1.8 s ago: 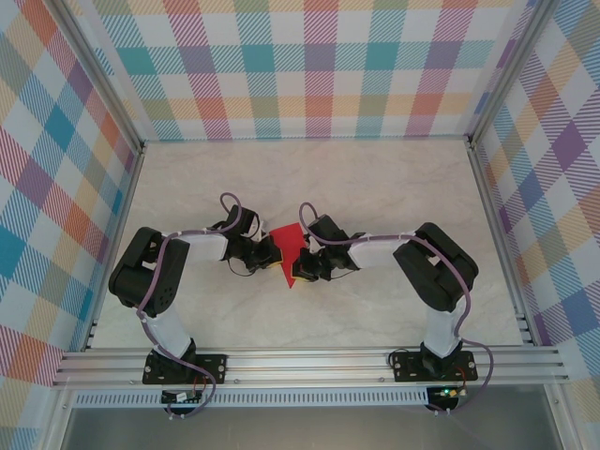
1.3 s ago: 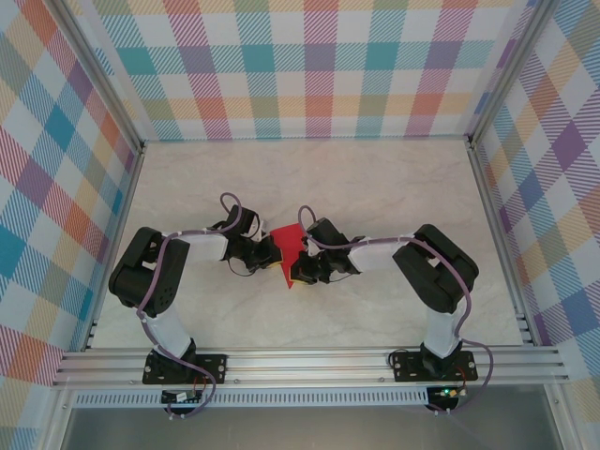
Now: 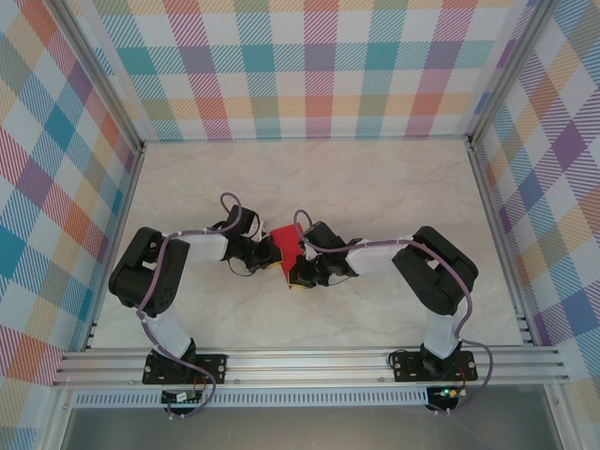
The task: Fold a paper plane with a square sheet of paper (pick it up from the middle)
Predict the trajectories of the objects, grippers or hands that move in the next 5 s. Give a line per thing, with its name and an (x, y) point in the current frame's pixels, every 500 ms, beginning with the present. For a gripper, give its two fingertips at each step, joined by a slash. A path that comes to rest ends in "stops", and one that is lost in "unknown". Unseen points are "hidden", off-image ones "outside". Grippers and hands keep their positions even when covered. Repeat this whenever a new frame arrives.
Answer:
robot's right gripper: (289, 283)/(290, 283) (289, 285)/(289, 285) (291, 281)/(291, 281) (293, 264)/(293, 264) (298, 267)/(298, 267) (299, 258)/(300, 258) (299, 257)/(299, 257) stops

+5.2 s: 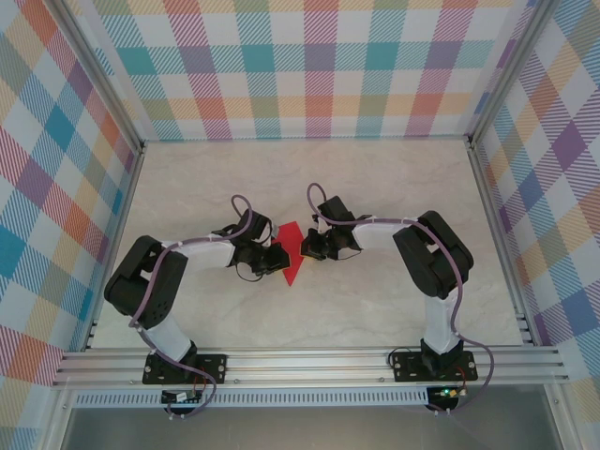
robot's left gripper: (287, 267)/(289, 266) (286, 268)/(286, 268) (286, 267)/(286, 267) (284, 263)/(285, 263) (286, 273)/(286, 273) (286, 277)/(286, 277) (281, 288)/(282, 288) (284, 273)/(284, 273) stops
robot's right gripper: (302, 254)/(303, 254) (300, 254)/(300, 254) (293, 269)/(293, 269) (290, 267)/(290, 267) (289, 266)/(289, 266) (289, 266)/(289, 266) (289, 266)/(289, 266) (289, 266)/(289, 266) (289, 266)/(289, 266) (296, 261)/(297, 261) (303, 244)/(304, 245)

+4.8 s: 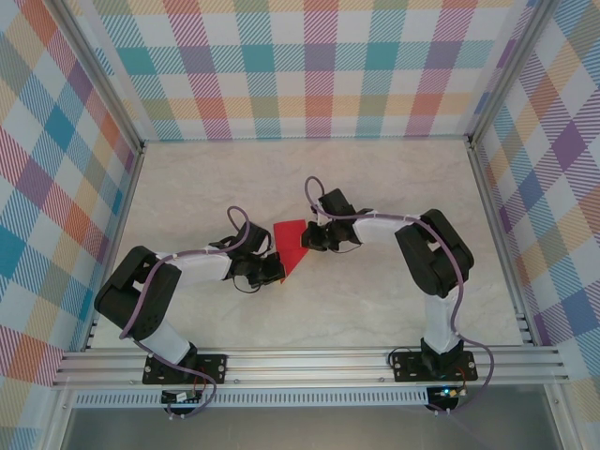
red folded paper: (288, 246) (288, 246) (288, 246) (288, 246) (288, 246) (288, 247) (288, 247) (305, 244) (322, 241) (327, 246) (326, 249)
robot's left gripper: (283, 277)/(283, 277) (283, 277)/(283, 277) (283, 277)/(283, 277) (283, 277)/(283, 277) (280, 281)/(281, 280) (270, 264)/(282, 260) (264, 264)/(280, 258) (256, 263)/(277, 256) (256, 250)/(285, 246) (277, 236)/(299, 245) (298, 248)/(313, 261)
robot's right gripper: (302, 245)/(303, 245) (294, 254)/(295, 254) (290, 265)/(290, 265) (300, 254)/(300, 254) (316, 239)/(318, 240) (317, 239)/(331, 244) (298, 250)/(308, 254) (292, 252)/(293, 252) (318, 239)/(318, 239) (328, 240)/(328, 240) (324, 246)/(324, 246)

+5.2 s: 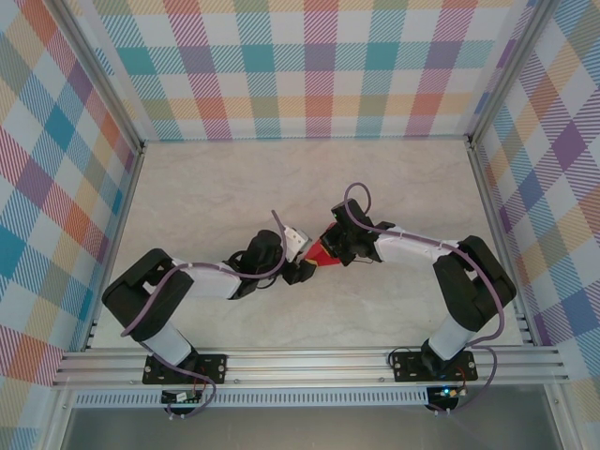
robot's left gripper: (304, 251)/(316, 264) (311, 254)/(318, 260) (314, 257)/(316, 258) (318, 260)/(318, 260) (318, 261)/(318, 261) (316, 261)/(316, 261) (317, 263)/(317, 263) (316, 262)/(316, 262) (314, 264)/(318, 262) (309, 262)/(315, 262) (308, 267)/(314, 268)
robot's right gripper: (324, 247)/(324, 247) (323, 249)/(323, 250) (326, 242)/(334, 253) (332, 244)/(344, 252) (327, 254)/(338, 260) (325, 252)/(336, 257) stops

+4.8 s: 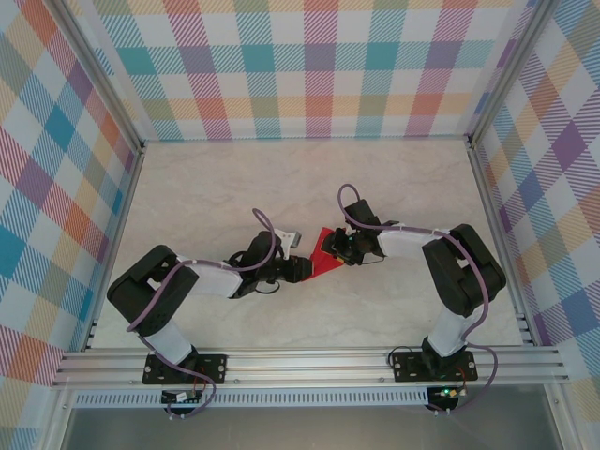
robot's left gripper: (307, 266)/(314, 267) (309, 269)/(314, 270) (309, 269)/(310, 269) (309, 270)/(310, 270) (311, 268)/(314, 268) (311, 261)/(318, 259) (318, 259)/(321, 258) (321, 261)/(322, 261) (320, 261)/(322, 260) (309, 260)/(313, 259) (312, 258)/(316, 257)

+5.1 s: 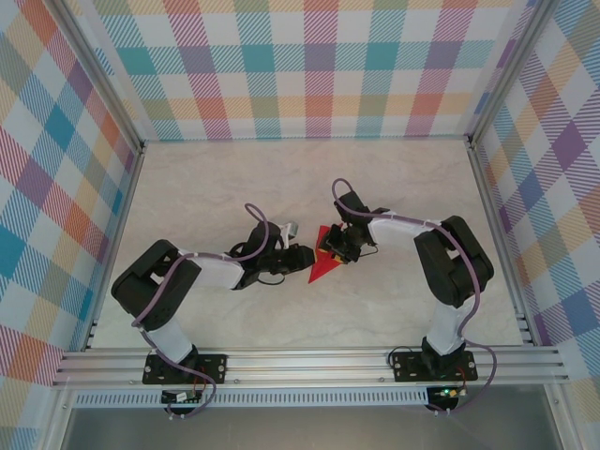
robot's right gripper: (324, 250)/(334, 257) (324, 250)/(334, 257) (324, 250)/(334, 257) (327, 251)/(335, 257) (327, 252)/(335, 257) (326, 251)/(335, 257) (325, 251)/(335, 257) (325, 251)/(335, 257) (325, 251)/(335, 257) (327, 246)/(339, 253) (325, 242)/(328, 244)

